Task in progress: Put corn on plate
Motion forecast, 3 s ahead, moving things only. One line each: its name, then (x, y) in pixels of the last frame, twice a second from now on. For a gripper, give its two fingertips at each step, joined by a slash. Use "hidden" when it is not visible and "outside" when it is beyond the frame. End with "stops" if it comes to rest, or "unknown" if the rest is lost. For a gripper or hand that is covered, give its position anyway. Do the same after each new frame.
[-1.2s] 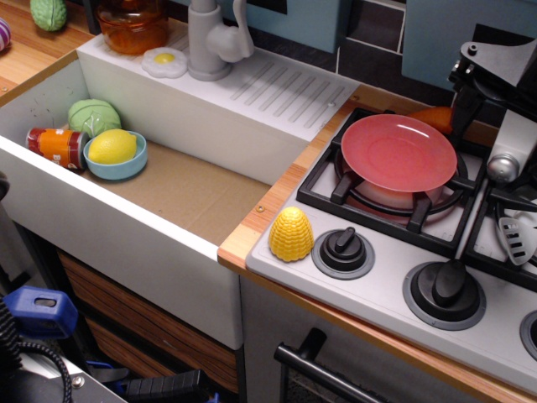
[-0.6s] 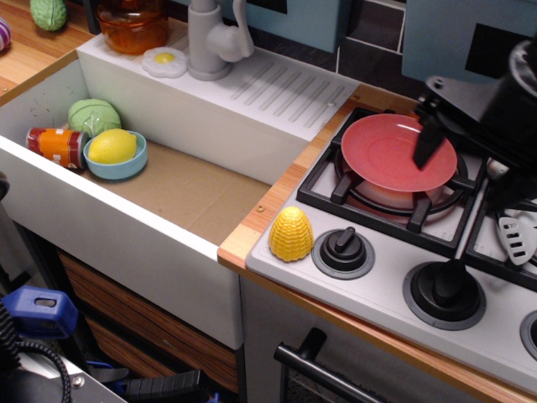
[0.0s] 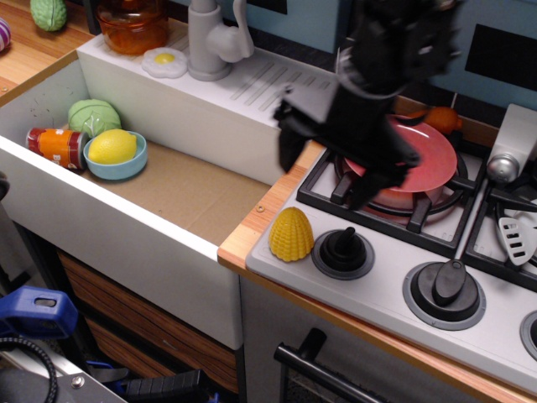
yellow toy corn: (291, 235) (291, 235) (291, 235) (289, 221) (287, 207) (345, 141) (391, 139)
black robot gripper: (286, 173)/(353, 210) (240, 208)/(306, 239) (237, 222)/(302, 252) (248, 218)/(305, 243) (260, 213)/(307, 233) (319, 147)/(364, 169) (364, 144)/(409, 166)

